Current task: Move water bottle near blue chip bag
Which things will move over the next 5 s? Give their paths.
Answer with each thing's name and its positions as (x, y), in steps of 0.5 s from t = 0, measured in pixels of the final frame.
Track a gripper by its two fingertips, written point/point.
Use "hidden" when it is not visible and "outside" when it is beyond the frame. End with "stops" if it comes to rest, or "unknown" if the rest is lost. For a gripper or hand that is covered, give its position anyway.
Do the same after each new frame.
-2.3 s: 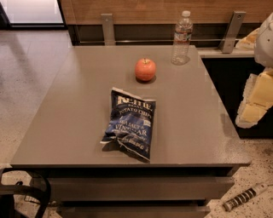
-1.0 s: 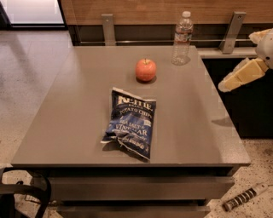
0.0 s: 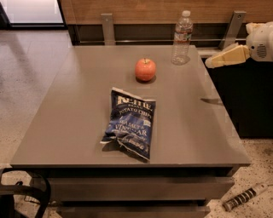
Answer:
robot gripper with yellow fingers: (208, 63)/(248, 26) (200, 56)/(237, 24) (191, 49)/(226, 22) (184, 44)/(216, 21) (176, 42)/(207, 22) (169, 41)/(198, 25) (168, 41)/(189, 28) (170, 40)/(181, 31) (170, 39)/(177, 32) stops

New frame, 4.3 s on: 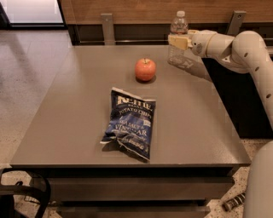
clear plastic water bottle: (178, 39) (179, 39) (187, 35) (200, 30) (204, 34) (201, 41) (199, 47) (191, 60) (190, 73) (189, 83) (189, 89)
robot gripper with yellow fingers: (170, 39)/(177, 32) (170, 38)/(178, 31) (179, 34)/(187, 27) (192, 29)/(200, 22) (195, 32)/(203, 25) (192, 40)/(200, 32) (189, 48)/(197, 39) (180, 65)/(189, 53) (179, 77)/(187, 63) (179, 86)/(187, 72) (180, 92)/(188, 78)

